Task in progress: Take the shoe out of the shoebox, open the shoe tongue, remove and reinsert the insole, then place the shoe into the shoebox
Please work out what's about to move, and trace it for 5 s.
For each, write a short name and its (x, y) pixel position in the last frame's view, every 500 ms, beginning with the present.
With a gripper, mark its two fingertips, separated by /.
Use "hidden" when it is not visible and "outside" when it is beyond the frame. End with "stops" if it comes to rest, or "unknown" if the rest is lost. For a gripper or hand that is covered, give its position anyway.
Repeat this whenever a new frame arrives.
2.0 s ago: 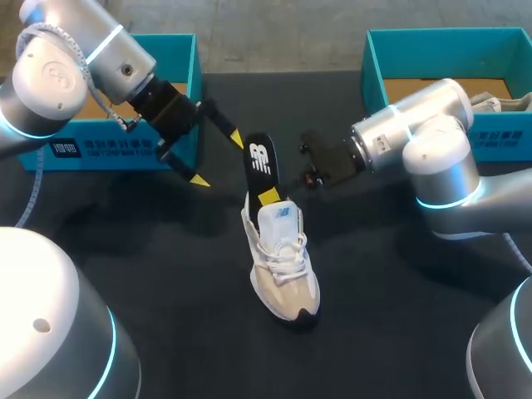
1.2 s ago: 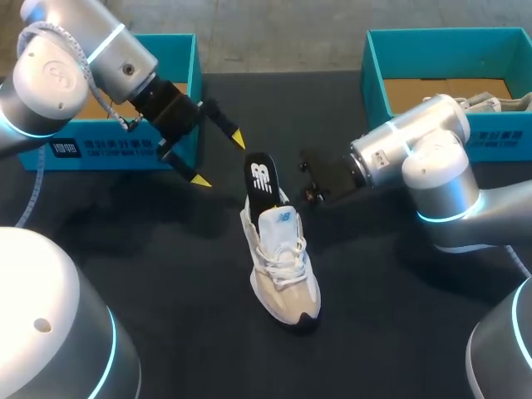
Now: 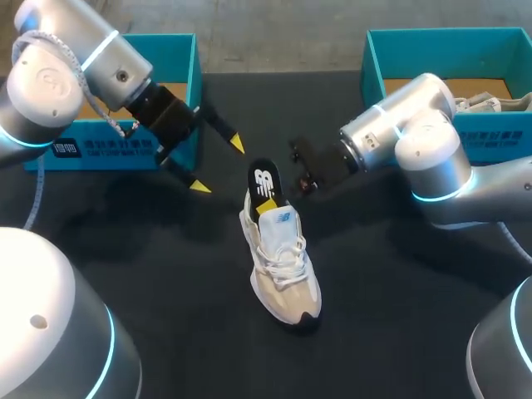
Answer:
black insole with white logo: (274, 229) (274, 233) (274, 232) (275, 237) (276, 243) (276, 242) (275, 244) (274, 247) (276, 248) (278, 248) (278, 243)
robot's left gripper: (240, 155)/(210, 189) (249, 166)/(219, 200) (248, 166)/(218, 200) (248, 166)/(218, 200) (248, 165)/(217, 199) (244, 165)/(214, 199) (243, 166)/(213, 200) (243, 166)/(213, 200) (246, 165)/(216, 199) stops
robot's right gripper: (259, 214)/(260, 214) (260, 219)/(261, 219) (257, 206)/(258, 205) (260, 211)/(260, 211) (259, 222)/(259, 222) (255, 213)/(257, 213) (255, 213)/(255, 213) (252, 222)/(252, 222) (260, 227)/(260, 227) (261, 227)/(261, 227) (260, 215)/(261, 215)

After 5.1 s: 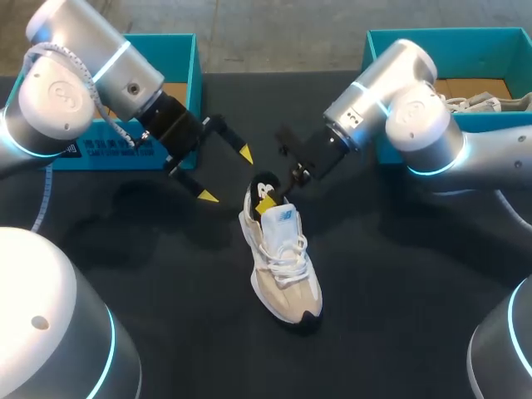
black insole with white logo: (278, 241) (276, 236) (277, 237) (278, 237) (279, 238) (275, 232) (275, 229) (275, 230) (277, 231) (277, 236) (277, 242)
robot's right gripper: (260, 213)/(260, 213) (256, 205)/(258, 205) (258, 211)/(260, 211) (263, 209)/(265, 209) (265, 211)/(267, 211) (261, 206)/(261, 206) (257, 200)/(259, 200) (257, 207)/(259, 208) (266, 208)/(267, 208) (269, 209)/(270, 210) (266, 220)/(267, 220)

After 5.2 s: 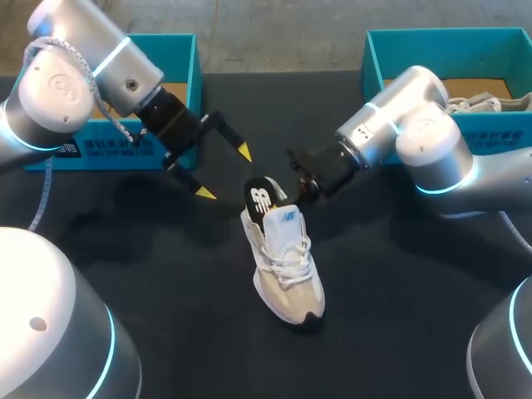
robot's right gripper: (266, 225)/(267, 225) (264, 219)/(267, 221) (266, 212)/(267, 212) (267, 223)/(268, 223) (265, 220)/(268, 221) (263, 210)/(267, 211) (266, 213)/(266, 214) (268, 218)/(269, 218) (261, 208)/(267, 208) (263, 199)/(271, 198) (265, 191)/(272, 191)

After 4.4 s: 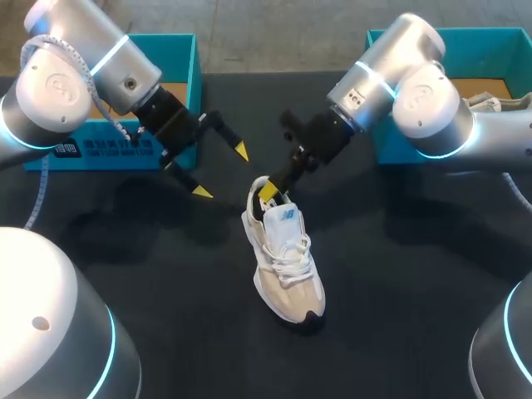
robot's left gripper: (244, 161)/(212, 194) (243, 162)/(212, 195) (236, 159)/(205, 192) (225, 151)/(193, 183) (198, 141)/(163, 172) (161, 118)/(128, 152) (150, 117)/(116, 151) stops
robot's right gripper: (263, 200)/(270, 201) (263, 192)/(272, 191) (270, 188)/(279, 187) (277, 181)/(278, 181) (282, 184)/(282, 184) (285, 188)/(285, 188) (278, 185)/(278, 185) (261, 195)/(261, 195) (257, 204)/(257, 204) (270, 206)/(270, 206) (278, 218)/(278, 218)

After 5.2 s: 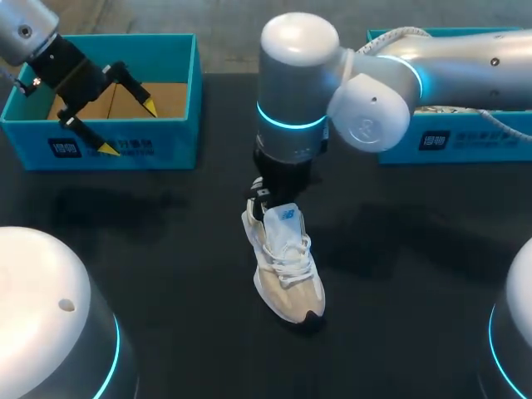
robot's right gripper: (279, 222)/(279, 222) (277, 231)/(277, 231) (270, 213)/(270, 213) (271, 220)/(271, 220) (267, 212)/(267, 212) (270, 219)/(270, 219) (271, 219)/(271, 219) (280, 224)/(280, 224) (269, 233)/(284, 228) (258, 235)/(299, 222) (256, 230)/(297, 216)

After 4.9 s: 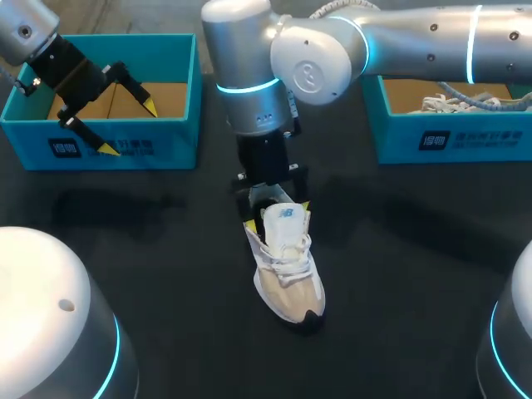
robot's right gripper: (257, 231)/(298, 218) (254, 224)/(298, 210) (261, 221)/(307, 206) (268, 227)/(298, 218) (276, 233)/(293, 227) (273, 225)/(286, 220) (268, 220)/(284, 213) (270, 217)/(286, 209) (260, 199)/(284, 180) (256, 200)/(290, 174) (258, 202)/(286, 173)

